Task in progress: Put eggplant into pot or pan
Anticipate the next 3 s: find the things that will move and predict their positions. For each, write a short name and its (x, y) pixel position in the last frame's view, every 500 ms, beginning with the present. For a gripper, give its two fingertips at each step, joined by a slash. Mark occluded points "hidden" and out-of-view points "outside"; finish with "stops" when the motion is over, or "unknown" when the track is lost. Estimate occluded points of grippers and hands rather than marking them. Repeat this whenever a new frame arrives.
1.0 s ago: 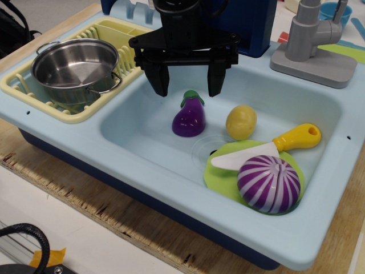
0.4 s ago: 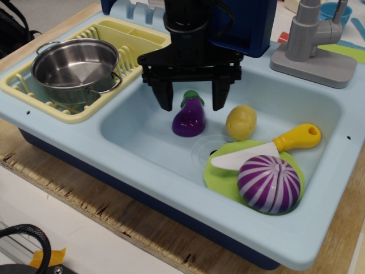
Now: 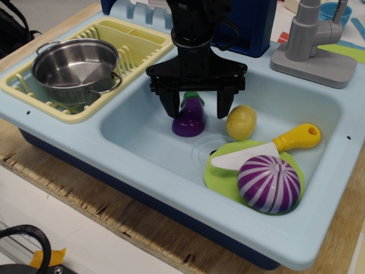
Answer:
purple toy eggplant: (190, 116) (196, 117) (192, 100) (187, 78) (166, 45) (114, 15) (92, 20)
black robot gripper: (175, 118)/(221, 118) (179, 127)/(219, 127) (174, 112)/(215, 112) (168, 91)/(211, 90) (147, 60)/(191, 58) (95, 30)/(138, 22) (75, 36)/(117, 29)

